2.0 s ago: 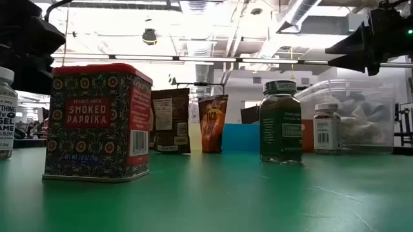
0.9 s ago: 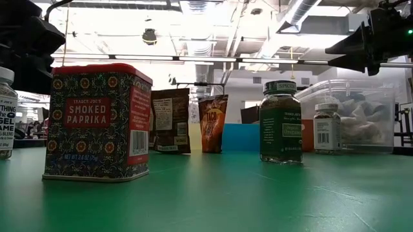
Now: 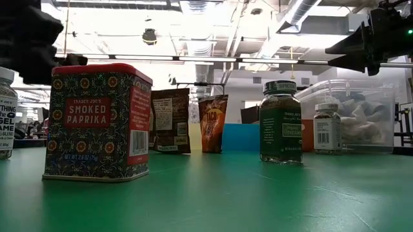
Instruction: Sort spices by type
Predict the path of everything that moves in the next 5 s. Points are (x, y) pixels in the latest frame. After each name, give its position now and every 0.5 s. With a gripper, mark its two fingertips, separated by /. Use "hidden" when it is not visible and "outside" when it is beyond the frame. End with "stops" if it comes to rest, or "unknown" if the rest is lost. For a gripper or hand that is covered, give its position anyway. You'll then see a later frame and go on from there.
robot's left gripper: (94, 78)/(83, 78) (103, 62)/(96, 55) (109, 69)/(108, 61) (108, 54)/(109, 46) (111, 62)/(111, 54) (60, 65)/(54, 49) (11, 57)/outside outside outside (6, 85)/outside (14, 86)/outside
robot's right gripper: (325, 51)/(329, 63) (325, 46)/(329, 64) (325, 46)/(328, 63) (314, 49)/(317, 60) (288, 54)/(290, 61) (281, 65)/(287, 72) (279, 59)/(285, 67) stops

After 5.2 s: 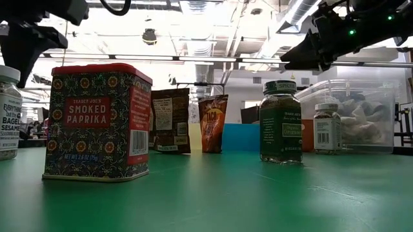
bagel sesame seasoning jar with white lid: (8, 113) (6, 113) hidden (136, 75) hidden hidden hidden hidden (152, 128) stops
robot's left gripper: (9, 85)/outside (8, 85)/outside (56, 85)/(37, 80) (124, 65)/(120, 56) (157, 61)/(158, 53) (156, 90)/(158, 87) (153, 116)/(155, 114) (158, 108)/(159, 107) (191, 78)/(189, 75) (180, 63)/(176, 57) (175, 78)/(172, 75)
robot's right gripper: (280, 59)/(285, 67) (280, 59)/(285, 67) (277, 64)/(283, 73) (269, 70)/(273, 78) (268, 69)/(273, 76) (268, 66)/(272, 74) (268, 67)/(272, 74) (268, 68)/(272, 75) (280, 82)/(284, 86) (298, 79)/(303, 83) (301, 69)/(303, 75)

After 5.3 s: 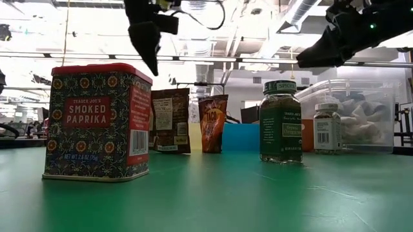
brown seasoning pouch: (149, 122) (149, 122) (151, 121) (178, 90) (193, 103) (190, 124) stops
orange taco seasoning pouch: (212, 123) (212, 123) (212, 123) (212, 123) (212, 123) (212, 123) (212, 123) (212, 123) (212, 123) (212, 123) (212, 112)
robot's left gripper: (156, 77)/(155, 77) (150, 104)/(148, 105) (153, 103)/(153, 103) (177, 71)/(177, 71) (192, 90)/(192, 90) (194, 112)/(194, 112) (194, 112)/(194, 113) (200, 91)/(202, 93) (210, 89)/(205, 86) (210, 100)/(205, 98) (215, 92)/(215, 92)
robot's right gripper: (296, 57)/(299, 65) (291, 68)/(294, 74) (286, 70)/(290, 76) (286, 69)/(290, 75) (285, 67)/(289, 73) (285, 67)/(289, 73) (285, 67)/(289, 73) (286, 69)/(290, 75) stops

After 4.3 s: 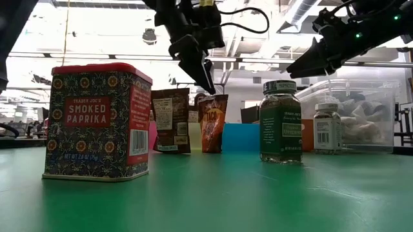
orange taco seasoning pouch: (212, 123) (210, 124) (214, 94) (199, 105) (195, 121) (194, 125) stops
brown seasoning pouch: (171, 121) (171, 121) (171, 121) (171, 121) (171, 121) (171, 121) (171, 121) (182, 110) (196, 97) (210, 83) (215, 75)
robot's left gripper: (213, 93)/(207, 90) (209, 105)/(208, 105) (211, 79)/(211, 79) (196, 90)/(196, 90) (190, 112)/(190, 112) (195, 109)/(195, 108) (193, 75)/(191, 73) (175, 86)/(172, 82) (170, 101)/(168, 100) (208, 63)/(208, 63) (209, 60)/(209, 60)

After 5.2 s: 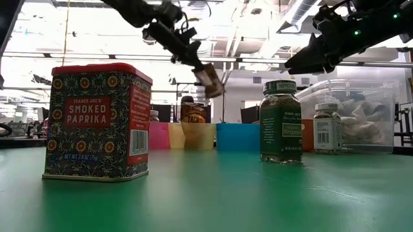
brown seasoning pouch: (209, 81) (202, 100) (192, 111) (193, 110) (193, 114) (195, 118) (198, 120) stops
robot's left gripper: (205, 68)/(205, 68) (199, 86)/(199, 86) (191, 95)/(191, 95) (195, 92)/(195, 92) (194, 94)/(194, 94) (197, 103)/(197, 103) (199, 98)/(201, 99) (190, 78)/(190, 77) (144, 84)/(143, 82) (102, 96)/(87, 97) (93, 101)/(60, 97)

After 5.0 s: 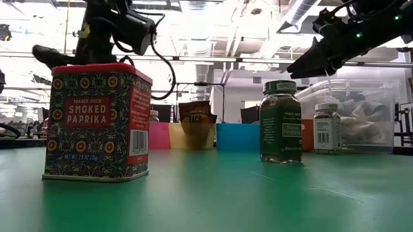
smoked paprika tin with red lid: hidden hidden hidden hidden hidden (186, 71) (190, 97) (190, 128) (203, 132) stops
robot's left gripper: (92, 101)/(58, 97) (92, 115)/(59, 110) (85, 128)/(56, 124) (89, 118)/(71, 118) (131, 79)/(125, 77) (176, 73)/(175, 66) (181, 95)/(180, 87) (182, 124)/(179, 116) (200, 102)/(198, 95) (211, 66)/(211, 60) (201, 59)/(203, 55)
robot's right gripper: (287, 70)/(291, 77) (287, 69)/(290, 76) (286, 66)/(290, 74) (285, 65)/(289, 73) (285, 65)/(289, 73) (287, 70)/(291, 77) (286, 72)/(287, 81) (286, 68)/(287, 77) (289, 60)/(290, 70) (287, 54)/(284, 65) (246, 64)/(247, 72)

